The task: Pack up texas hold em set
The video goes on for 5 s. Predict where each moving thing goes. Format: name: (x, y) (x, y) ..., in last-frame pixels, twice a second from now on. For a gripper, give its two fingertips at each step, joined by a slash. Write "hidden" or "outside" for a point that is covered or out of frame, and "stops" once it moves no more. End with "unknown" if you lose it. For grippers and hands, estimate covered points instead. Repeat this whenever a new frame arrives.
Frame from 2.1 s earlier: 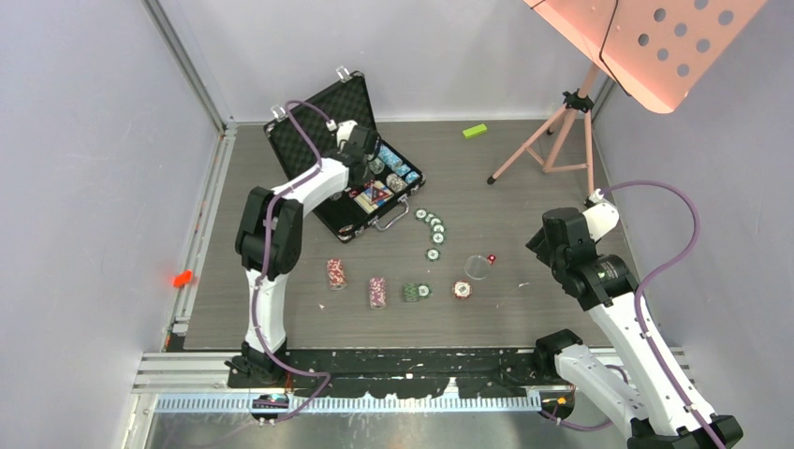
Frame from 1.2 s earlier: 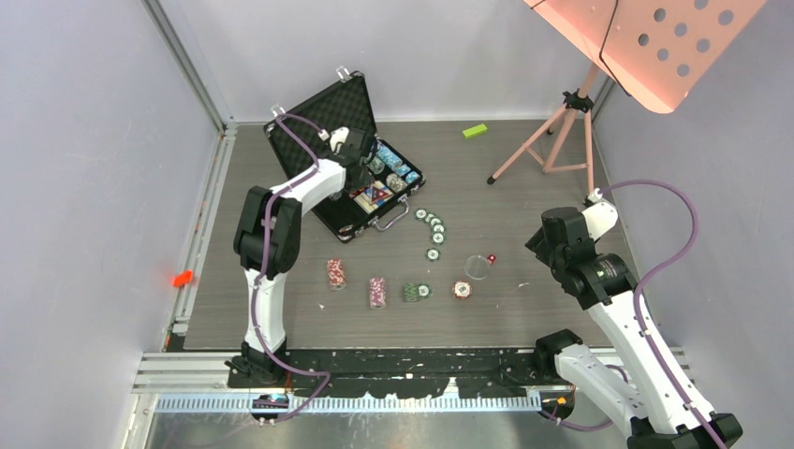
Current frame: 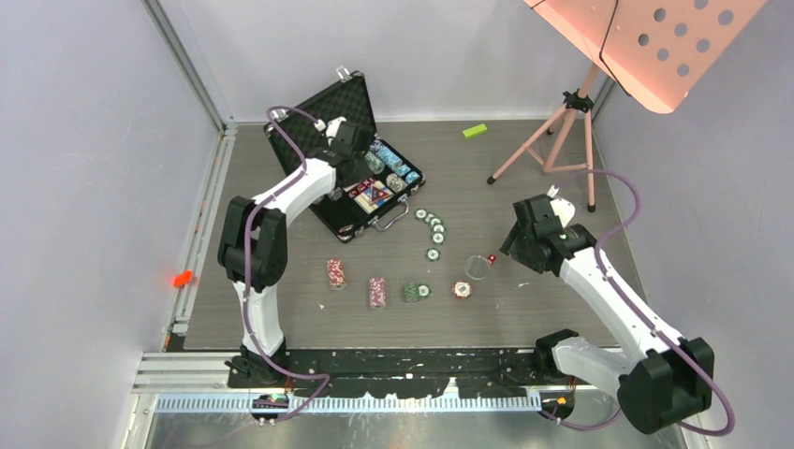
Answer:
robot's left gripper: (356, 179)/(365, 175) (358, 207)/(389, 203) (358, 207)/(389, 202) (436, 220)/(466, 235) (481, 246)/(500, 266) (484, 251)/(497, 263) (486, 255)/(495, 264) (488, 256)/(496, 264) (489, 254)/(499, 263) (490, 255)/(495, 259) (479, 226)/(484, 229)
robot's right gripper: (508, 250)/(527, 261) (492, 254)/(508, 263) (507, 240)/(523, 252) (540, 238)/(557, 252) (553, 240)/(570, 254) stops

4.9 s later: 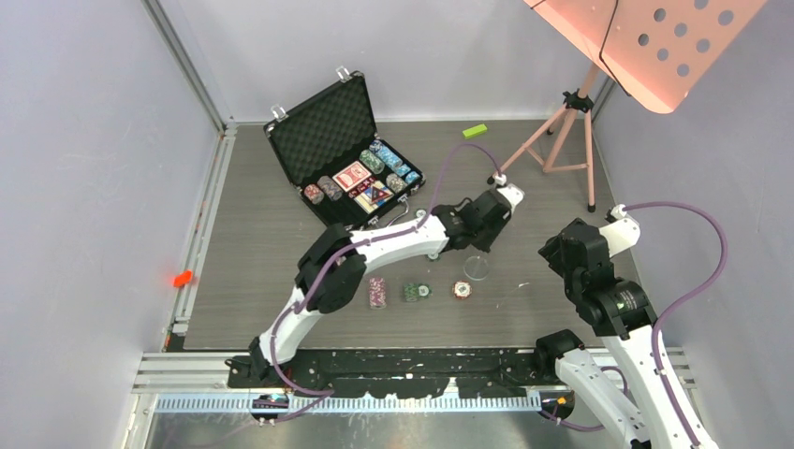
robot's left gripper: (485, 235)/(490, 238) (415, 180)/(422, 180) (363, 176)/(368, 173) (355, 180)/(359, 178) (350, 189)/(355, 187) (355, 189)/(359, 186) (351, 190)/(363, 184) (350, 187)/(359, 182) (368, 193)/(402, 192) (429, 247)/(456, 270) (443, 268)/(465, 295)
robot's right gripper: (550, 241)/(567, 255) (550, 241)/(567, 255) (550, 241)/(567, 255) (549, 241)/(566, 255) (548, 241)/(565, 255) (548, 241)/(565, 255) (548, 241)/(565, 255) (547, 241)/(564, 255) (511, 242)/(541, 260) (510, 238)/(542, 259) (513, 235)/(544, 257)

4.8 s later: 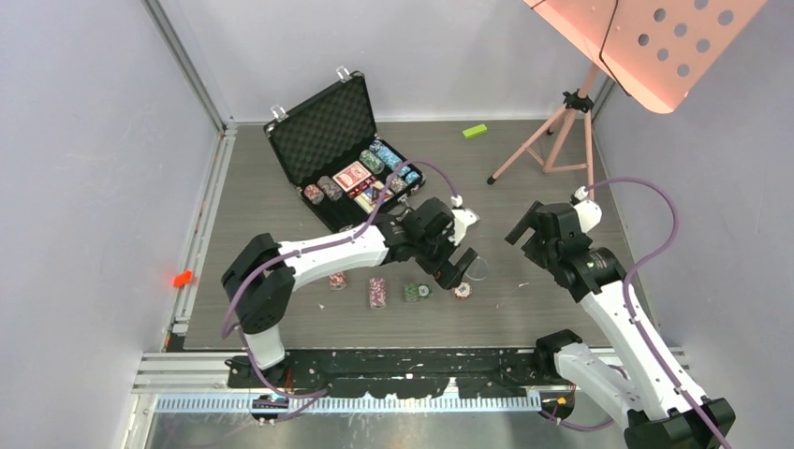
clear round dealer button: (476, 267) hidden hidden hidden (476, 267) (476, 267) hidden hidden (406, 181) (373, 169) (352, 172)
robot's left gripper: (437, 260)/(460, 285) (451, 271)/(471, 299) (460, 257)/(483, 284) (464, 255)/(487, 281) (468, 259)/(489, 283) (470, 261)/(484, 277) (469, 239)/(484, 255) (438, 201)/(456, 212) (397, 174)/(416, 181) (365, 166)/(384, 170) (346, 172)/(365, 174)
robot's right gripper: (514, 233)/(544, 256) (514, 238)/(545, 260) (527, 236)/(556, 260) (546, 236)/(573, 263) (555, 235)/(581, 263) (554, 236)/(581, 263) (555, 236)/(581, 263) (546, 236)/(573, 262) (537, 237)/(565, 261) stops

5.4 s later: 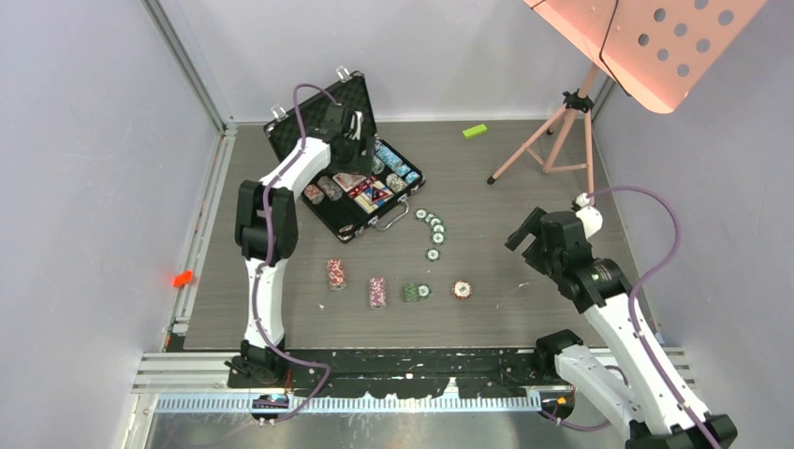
robot's left gripper: (339, 172)/(370, 175) (354, 176)/(388, 180) (364, 215)/(396, 223) (360, 210)/(392, 220) (353, 212)/(386, 221) (351, 209)/(384, 218) (351, 208)/(384, 217) (351, 208)/(384, 217) (350, 207)/(384, 216) (347, 209)/(380, 216) (383, 206)/(412, 209)
robot's right gripper: (511, 238)/(542, 260) (480, 252)/(511, 268) (456, 281)/(489, 289) (448, 286)/(481, 293) (450, 290)/(476, 293) (450, 292)/(471, 293) (451, 292)/(468, 293) (453, 291)/(470, 292) (454, 289)/(471, 290) (456, 288)/(472, 289) (452, 273)/(469, 273)

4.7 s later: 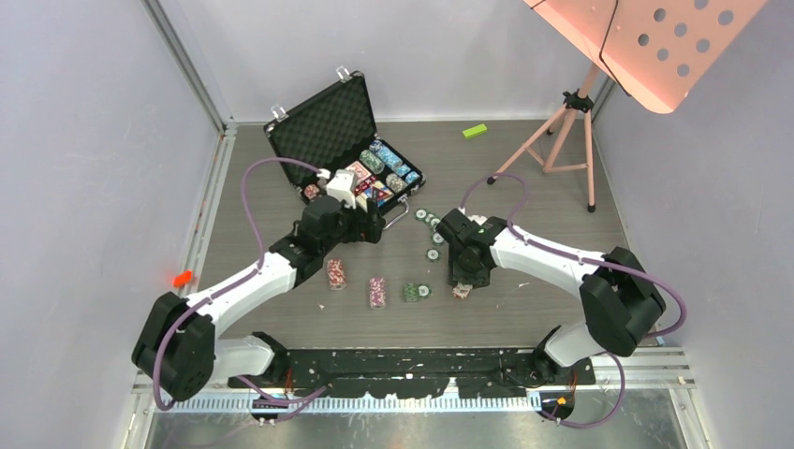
red and white chip stack: (464, 284) (463, 269) hidden hidden hidden hidden hidden hidden (424, 247) (390, 228) hidden
robot's left gripper: (351, 214)/(384, 220) (403, 214)/(426, 211) (425, 239)/(439, 225) (435, 249)/(447, 235) (437, 253)/(448, 241) (441, 255)/(448, 248) (444, 253)/(447, 250) (446, 252)/(448, 250) (442, 253)/(444, 251) (379, 216)/(383, 215) (327, 197)/(331, 196)
robot's right gripper: (456, 285)/(473, 286) (450, 271)/(467, 270) (441, 266)/(457, 263) (435, 260)/(451, 256) (433, 254)/(449, 250) (432, 256)/(448, 252) (433, 258)/(448, 253) (432, 258)/(452, 252) (429, 247)/(464, 238) (462, 227)/(502, 225) (458, 229)/(497, 227)

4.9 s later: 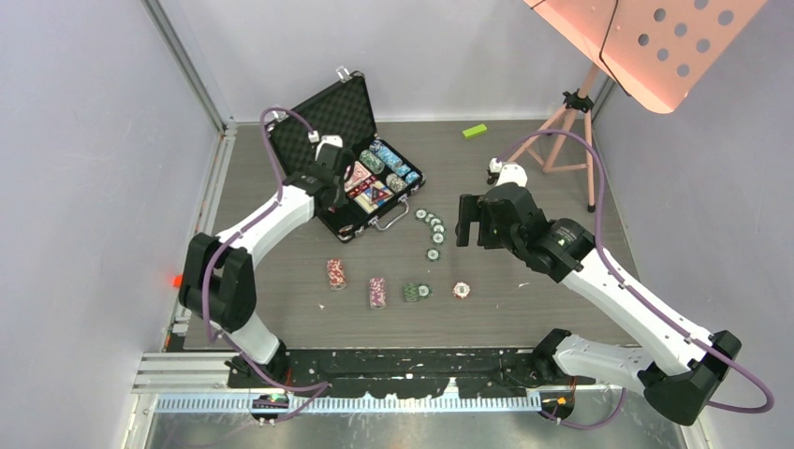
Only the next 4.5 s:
robot's left gripper: (329, 197)/(334, 197) (329, 190)/(334, 191) (347, 213)/(350, 215) (346, 214)/(350, 217) (343, 216)/(352, 223) (341, 214)/(354, 223) (335, 213)/(359, 229) (336, 212)/(363, 231) (336, 219)/(362, 236) (344, 224)/(364, 236)

